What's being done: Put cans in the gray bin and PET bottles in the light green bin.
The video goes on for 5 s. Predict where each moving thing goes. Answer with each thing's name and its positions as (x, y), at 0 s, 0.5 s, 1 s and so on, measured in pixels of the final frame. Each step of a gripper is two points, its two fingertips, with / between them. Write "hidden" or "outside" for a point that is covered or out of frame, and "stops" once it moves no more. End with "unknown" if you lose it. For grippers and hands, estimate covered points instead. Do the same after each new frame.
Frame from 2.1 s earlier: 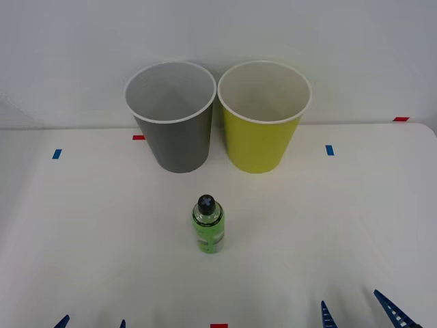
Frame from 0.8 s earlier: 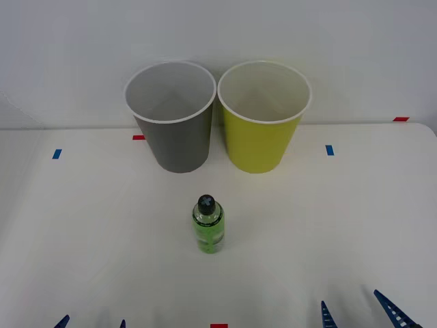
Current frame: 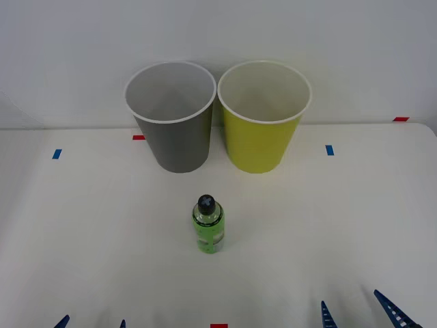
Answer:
robot's left gripper: (121, 323)/(69, 318) (121, 323)/(69, 318) (121, 323)/(69, 318) (121, 323)/(69, 318) (124, 323)/(72, 317) (153, 294)/(106, 277) (181, 281)/(138, 256) (204, 257)/(163, 230) (220, 255)/(180, 226) (226, 239)/(186, 213) (231, 234)/(192, 208)

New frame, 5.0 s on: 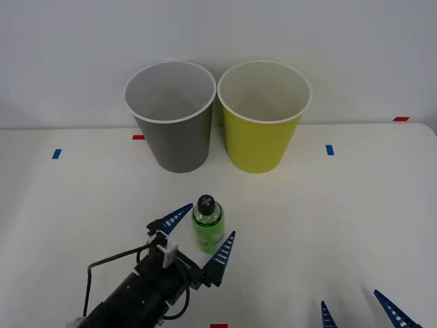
green bottle with black cap: (208, 225) (208, 225) (213, 228) (218, 226) (208, 195) (194, 158) (181, 120) (216, 89) (252, 58) (280, 34) (281, 39)
robot's left gripper: (231, 234)/(192, 208) (243, 223)/(204, 197) (242, 218)/(216, 201) (231, 214)/(224, 209) (232, 208)/(225, 202) (208, 178)/(200, 173) (198, 114)/(189, 109) (210, 51)/(200, 47) (255, 22)/(245, 18) (298, 13)/(288, 10) (295, 22)/(285, 19)

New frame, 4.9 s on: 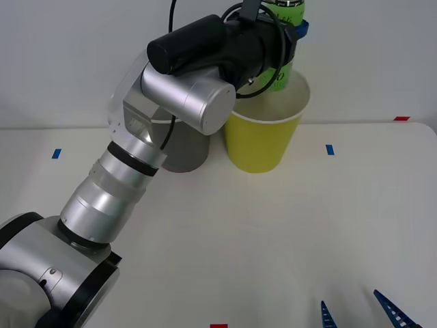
green bottle with black cap: (282, 39) (278, 43) (272, 77) (261, 133) (261, 130) (251, 136) (252, 136) (259, 137) (269, 130) stops
robot's left gripper: (297, 21)/(288, 18) (293, 22)/(284, 19) (306, 24)/(268, 13) (279, 33)/(231, 16) (230, 83)/(182, 64) (193, 139)/(147, 122) (181, 164)/(136, 152) (173, 192)/(130, 183) (165, 246)/(124, 234) (149, 278)/(105, 264) (146, 303)/(101, 282)

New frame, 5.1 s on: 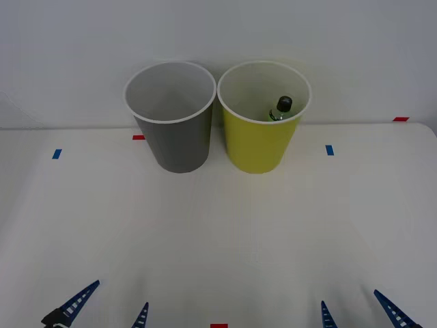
robot's left gripper: (145, 305)/(100, 284) (134, 315)/(88, 297) stops

